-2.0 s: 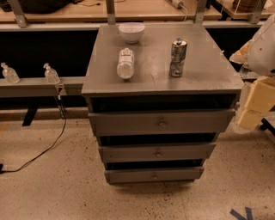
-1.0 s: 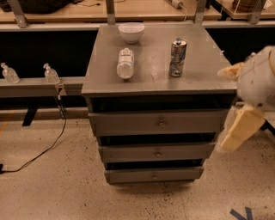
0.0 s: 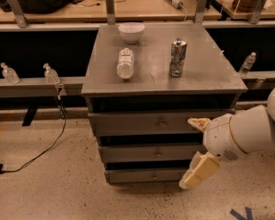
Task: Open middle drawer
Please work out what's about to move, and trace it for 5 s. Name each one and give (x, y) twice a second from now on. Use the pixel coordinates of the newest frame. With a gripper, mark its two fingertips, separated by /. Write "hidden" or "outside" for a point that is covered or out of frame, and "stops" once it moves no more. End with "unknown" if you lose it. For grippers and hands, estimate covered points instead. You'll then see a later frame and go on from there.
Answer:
robot gripper: (188, 121)/(181, 186) (187, 130)/(177, 186) (190, 141)/(177, 188) (189, 142)/(176, 189) (189, 147)/(176, 195) (189, 144)/(175, 192) (189, 144)/(176, 192) (185, 145)/(177, 192) (183, 146)/(176, 191) (180, 141)/(174, 183) (177, 135)/(172, 175)

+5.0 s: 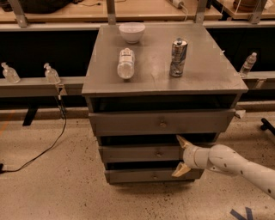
robot gripper: (177, 135)/(172, 175) (176, 135)/(171, 173) (175, 135)/(170, 171) (171, 140)/(168, 170) (169, 142)/(166, 171) (169, 144)/(166, 172) (169, 148)/(168, 175) (169, 149)/(169, 176) (172, 156)/(173, 180) (181, 146)/(180, 183) (180, 145)/(179, 179)

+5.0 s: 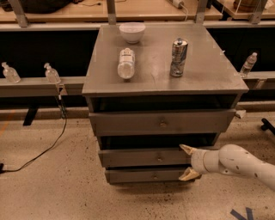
gray drawer with round knob: (157, 154) (157, 154) (157, 154) (158, 156) (159, 162) stops
robot gripper: (180, 145)/(179, 179) (175, 143)/(174, 174) (172, 143)/(171, 172) (172, 148)/(172, 174) (175, 159)/(177, 180) (175, 161)/(178, 184) (177, 162)/(180, 185) (172, 155)/(174, 178) (164, 153)/(166, 175) (164, 159)/(167, 181) (167, 162)/(171, 187)

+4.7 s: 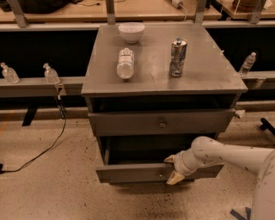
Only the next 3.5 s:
gray drawer with round knob: (159, 164) (159, 165) (160, 168) (160, 170) stops
robot gripper: (164, 161)/(167, 183) (169, 163)/(173, 189) (173, 169)/(177, 194) (173, 172)/(180, 196) (171, 173)/(178, 196) (167, 173)/(174, 193) (172, 170)/(177, 190) (178, 167)/(182, 187)

